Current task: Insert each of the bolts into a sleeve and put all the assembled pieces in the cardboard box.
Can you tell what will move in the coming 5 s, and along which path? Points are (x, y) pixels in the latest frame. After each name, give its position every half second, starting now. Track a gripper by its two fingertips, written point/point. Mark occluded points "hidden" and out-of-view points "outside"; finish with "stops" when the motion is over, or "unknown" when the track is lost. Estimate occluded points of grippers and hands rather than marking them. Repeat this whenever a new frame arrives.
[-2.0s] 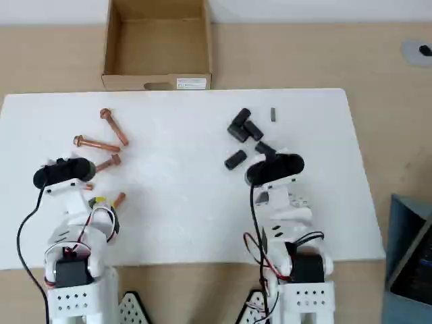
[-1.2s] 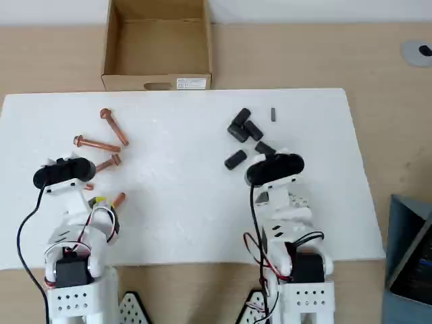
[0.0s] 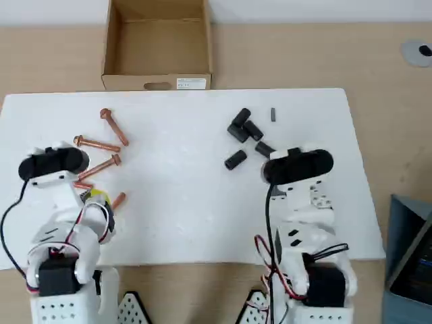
black sleeve: (238, 133) (238, 133) (238, 133) (238, 133) (238, 133) (238, 133) (238, 133) (235, 135) (237, 134) (232, 137) (223, 144)
left gripper: (88, 191)/(95, 190) (92, 184)/(91, 185) (94, 184)/(77, 189) (85, 178)/(64, 183) stops
right gripper: (285, 184)/(289, 181) (292, 153)/(295, 148) (285, 135)/(289, 128) (275, 127)/(282, 117) (261, 130)/(272, 118) (252, 133)/(266, 119) (249, 134)/(263, 120) (247, 134)/(262, 120) (247, 134)/(262, 120) (245, 134)/(258, 122) (247, 133)/(257, 124)

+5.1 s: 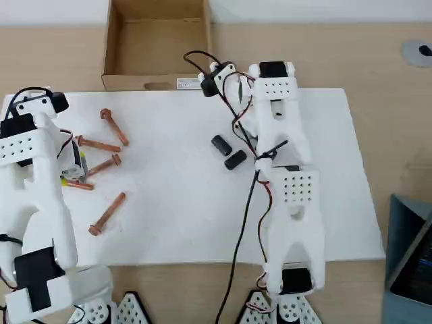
black sleeve: (221, 145) (224, 143) (235, 135) (237, 133) stops
black sleeve: hidden (241, 118) (246, 121) (256, 127) (261, 131) stops
copper bolt: (70, 184) (70, 184) (70, 184) (70, 184) (70, 184) (70, 184) (70, 184) (69, 186) (68, 191) (67, 191) (72, 169)
left gripper: (85, 179)/(64, 184) (86, 186)/(65, 190) (78, 177)/(60, 186) (71, 191)/(63, 196) (67, 186)/(56, 197) (64, 181)/(52, 197) (64, 180)/(51, 197) (67, 183)/(55, 199) (67, 186)/(57, 199) (66, 188)/(59, 196) (74, 165)/(67, 171)
right gripper: (247, 133)/(257, 124) (261, 113)/(269, 105) (297, 127)/(304, 116) (317, 154)/(323, 142) (321, 164)/(327, 152) (321, 165)/(327, 153) (321, 165)/(327, 153) (321, 165)/(327, 153) (321, 165)/(327, 153) (322, 169)/(328, 157) (325, 188)/(333, 177)

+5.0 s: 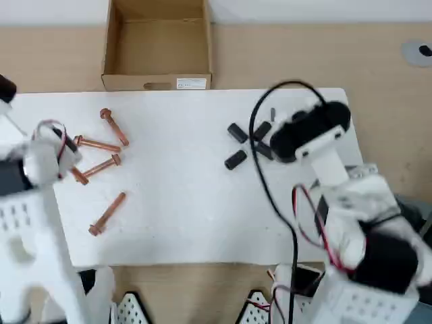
black sleeve: hidden hidden hidden (220, 180) (201, 195) (200, 194) (200, 194) (200, 194) hidden hidden hidden
copper bolt: (72, 169) (96, 174) (116, 176) (124, 166) (155, 157) (169, 165) (175, 168) (183, 175) (191, 187) (199, 200) (203, 205)
left gripper: (74, 165)/(67, 171) (90, 169)/(93, 169) (104, 170)/(115, 165) (114, 161)/(124, 154) (143, 153)/(156, 146) (157, 158)/(171, 154) (163, 160)/(176, 156) (170, 165)/(183, 162) (174, 173)/(189, 174) (179, 182)/(194, 185) (160, 178)/(179, 178)
right gripper: (325, 188)/(333, 177) (302, 183)/(310, 172) (271, 180)/(279, 169) (216, 186)/(225, 176) (196, 200)/(206, 190) stops

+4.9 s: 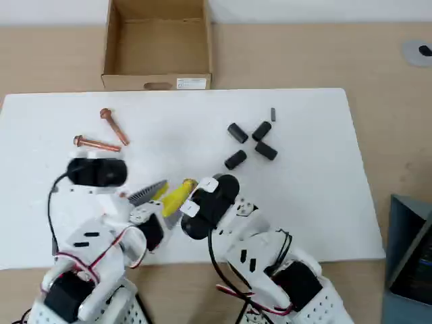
copper bolt: (203, 205) (214, 195) (242, 172) hidden (186, 45) hidden (180, 76) stops
left gripper: (167, 181)/(192, 180) (124, 181)/(132, 181) (69, 198)/(76, 197) (72, 208)/(79, 206) stops
right gripper: (194, 200)/(205, 190) (206, 192)/(216, 182) (234, 171)/(244, 162) (215, 102)/(226, 93) (180, 47)/(191, 38) (180, 62)/(190, 53) (179, 68)/(191, 57) (181, 66)/(196, 52) (194, 65)/(209, 49) (219, 85)/(233, 70) (232, 118)/(246, 104)

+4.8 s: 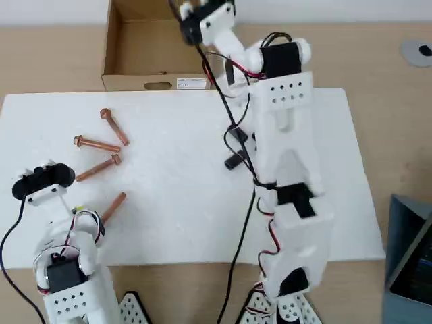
left gripper: (74, 209)/(81, 207) (74, 209)/(81, 207) (74, 209)/(81, 207) (74, 209)/(81, 207) (74, 209)/(81, 207) (74, 209)/(81, 207) (74, 209)/(81, 207) (73, 206)/(80, 204) (69, 192)/(76, 190) (62, 150)/(54, 153) (85, 135)/(75, 139)
right gripper: (232, 108)/(245, 94) (232, 133)/(246, 119) (232, 137)/(246, 124) (233, 138)/(245, 127) (233, 139)/(243, 129) (248, 133)/(256, 123) (265, 125)/(273, 114) (282, 126)/(288, 114) (296, 161)/(299, 148) (298, 190)/(299, 178) (300, 196)/(302, 183)

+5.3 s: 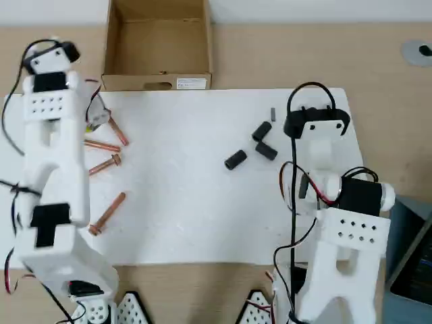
black sleeve: hidden hidden hidden hidden hidden (319, 176) (322, 177) hidden hidden hidden (221, 189)
copper bolt: (114, 127) (114, 127) (114, 127) (115, 128) (116, 124) (118, 101) (140, 109) (135, 142) (130, 176) (129, 186) (129, 176)
left gripper: (99, 126)/(88, 131) (110, 113)/(97, 118) (116, 117)/(102, 124) (117, 119)/(105, 126) (116, 113)/(109, 118) (118, 88)/(110, 93) (140, 96)/(132, 99) (131, 132)/(131, 132) (121, 168)/(131, 164) (118, 177)/(129, 172) (115, 168)/(127, 161)
right gripper: (302, 200)/(303, 187) (302, 200)/(303, 187) (302, 200)/(303, 187) (302, 200)/(303, 187) (305, 197)/(306, 184) (319, 182)/(320, 169) (323, 184)/(323, 171) (305, 183)/(309, 171) (288, 182)/(295, 171) (250, 187)/(259, 177) (217, 194)/(227, 184)

